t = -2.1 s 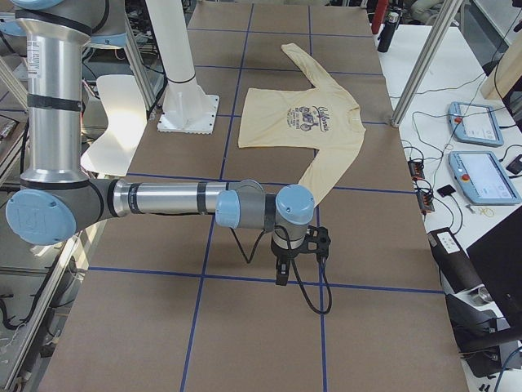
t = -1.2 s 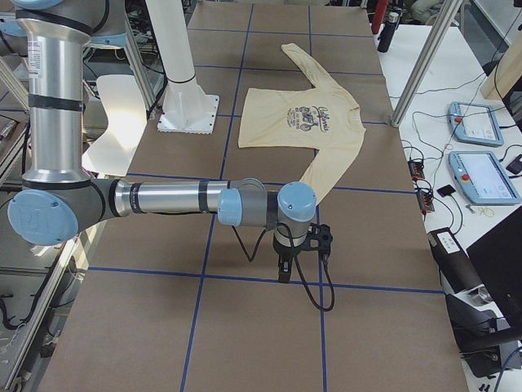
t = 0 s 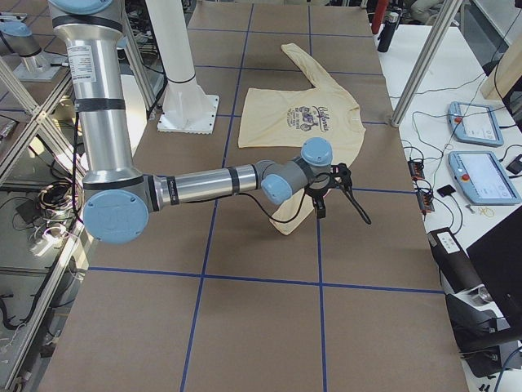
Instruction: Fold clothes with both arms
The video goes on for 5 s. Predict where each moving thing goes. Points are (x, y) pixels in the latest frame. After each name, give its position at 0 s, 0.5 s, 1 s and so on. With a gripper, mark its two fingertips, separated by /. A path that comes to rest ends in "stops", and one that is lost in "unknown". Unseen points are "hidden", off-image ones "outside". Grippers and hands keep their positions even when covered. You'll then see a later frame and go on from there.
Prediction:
robot's right gripper: (313, 192)/(319, 214) (298, 202)/(301, 224) (292, 209)/(295, 230) (288, 212)/(291, 233) (284, 215)/(286, 236) (283, 217)/(285, 236) (283, 220)/(285, 233) (283, 222)/(284, 227) (284, 216)/(284, 217) (294, 191)/(294, 192) (315, 146)/(315, 147)

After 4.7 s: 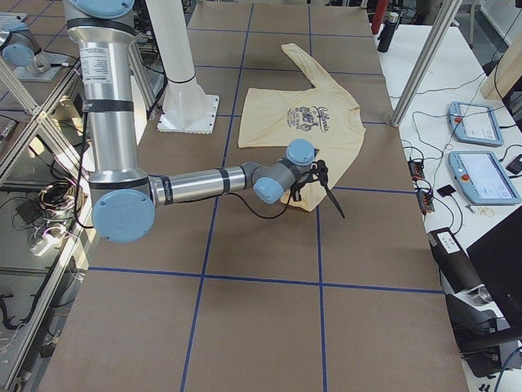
cream long-sleeve printed shirt: (308, 125) (308, 122) (308, 118) (308, 116) stops
robot's right gripper: (302, 176)/(302, 177) (319, 134)/(319, 135) (330, 108)/(330, 108) (339, 91)/(339, 92) (342, 81)/(342, 82) (344, 74)/(344, 75) (341, 69)/(341, 70) (331, 75)/(331, 75) (328, 81)/(328, 81) (328, 87)/(328, 87) (326, 88)/(327, 91)

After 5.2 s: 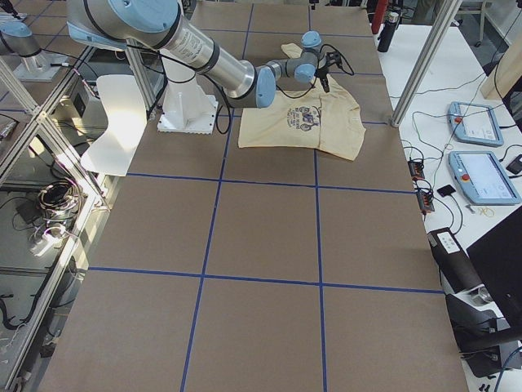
robot's left gripper: (316, 4)/(313, 10) (317, 3)/(315, 9) (310, 14)/(310, 19) (295, 32)/(297, 37) (286, 41)/(289, 47) (286, 42)/(289, 48) (287, 43)/(289, 49) (288, 46)/(289, 49) (289, 48)/(289, 48) (288, 46)/(289, 46) (313, 40)/(313, 40)
robot's right gripper: (325, 83)/(328, 91) (328, 67)/(329, 82) (328, 69)/(328, 84) (322, 83)/(321, 100) (317, 91)/(317, 109) (318, 91)/(317, 109) (318, 91)/(318, 108) (320, 91)/(319, 109) (320, 92)/(319, 110) (323, 98)/(321, 116) (325, 104)/(323, 123)

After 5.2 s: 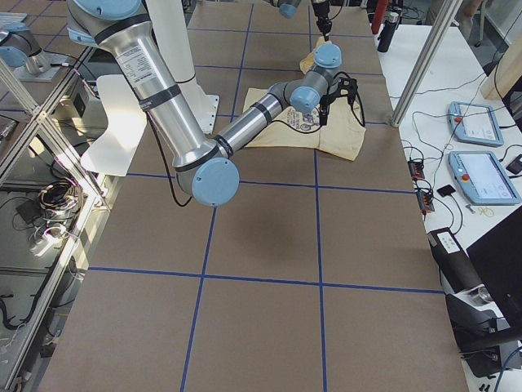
robot's left gripper: (325, 41)/(325, 41) (342, 44)/(343, 44) (341, 52)/(341, 51) (337, 66)/(337, 66) (335, 85)/(335, 85) (329, 105)/(329, 105) (316, 120)/(316, 120) (313, 121)/(321, 119) (310, 111)/(321, 109) (296, 81)/(304, 80) (283, 62)/(289, 61)
robot's right gripper: (325, 104)/(323, 124) (325, 107)/(324, 127) (325, 111)/(323, 130) (321, 122)/(319, 142) (320, 132)/(317, 152) (321, 137)/(318, 157) (322, 138)/(319, 158) (322, 138)/(319, 158) (318, 131)/(315, 152) (296, 116)/(291, 135) (266, 117)/(262, 134)

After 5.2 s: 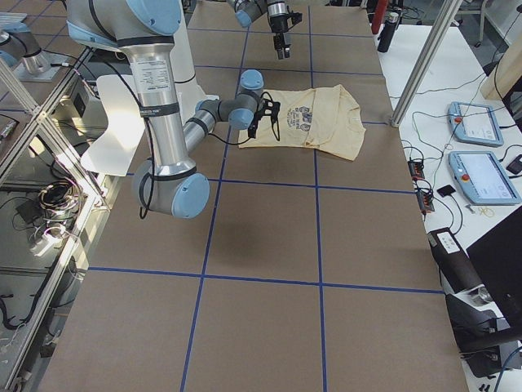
robot's left gripper: (281, 60)/(287, 58) (280, 59)/(285, 57) (279, 59)/(285, 57) (279, 59)/(285, 56) (279, 58)/(284, 56) (265, 67)/(270, 67) (246, 77)/(251, 83) (247, 83)/(250, 91) (249, 85)/(252, 92) stops
robot's right gripper: (257, 121)/(253, 138) (249, 129)/(245, 145) (248, 134)/(243, 149) (246, 140)/(243, 148) (244, 143)/(244, 143) (244, 131)/(244, 131) (244, 120)/(244, 121) stops

